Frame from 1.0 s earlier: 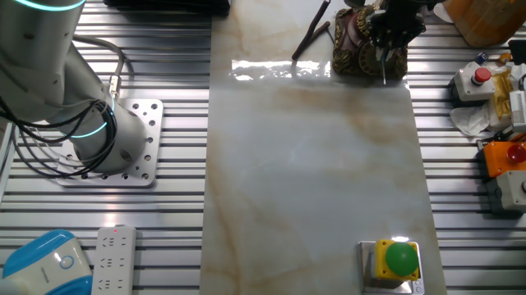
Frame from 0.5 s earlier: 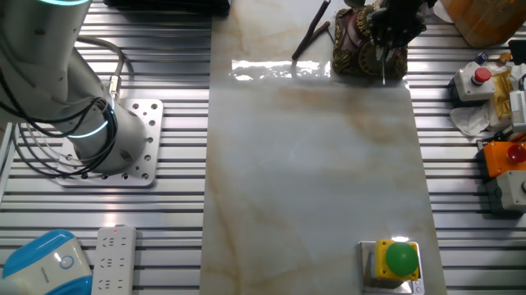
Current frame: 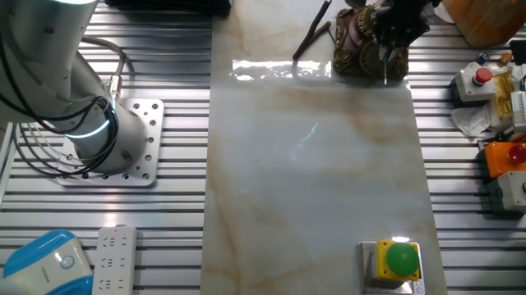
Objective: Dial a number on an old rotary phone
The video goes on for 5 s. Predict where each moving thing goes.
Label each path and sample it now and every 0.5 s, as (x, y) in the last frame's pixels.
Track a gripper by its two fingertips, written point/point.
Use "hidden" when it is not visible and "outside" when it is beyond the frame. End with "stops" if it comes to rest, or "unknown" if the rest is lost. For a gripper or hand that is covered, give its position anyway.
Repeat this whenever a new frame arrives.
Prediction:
gripper: (383, 58)/(386, 58) (385, 57)/(388, 57) (387, 60)/(390, 60) (397, 60)/(400, 60) (386, 68)/(389, 68) (385, 70)/(388, 71) (379, 70)/(382, 71) (375, 71)/(379, 72) (375, 71)/(378, 72) (370, 76)/(373, 78) (358, 90)/(361, 92)

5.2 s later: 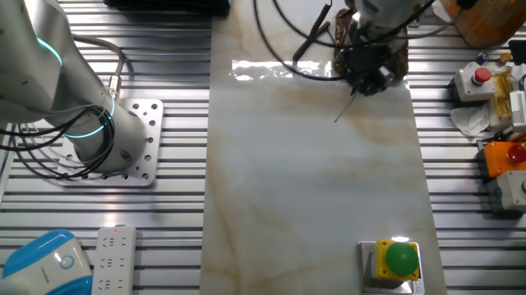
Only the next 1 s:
gripper: (354, 94)/(356, 96) (344, 99)/(346, 101) (340, 99)/(341, 101)

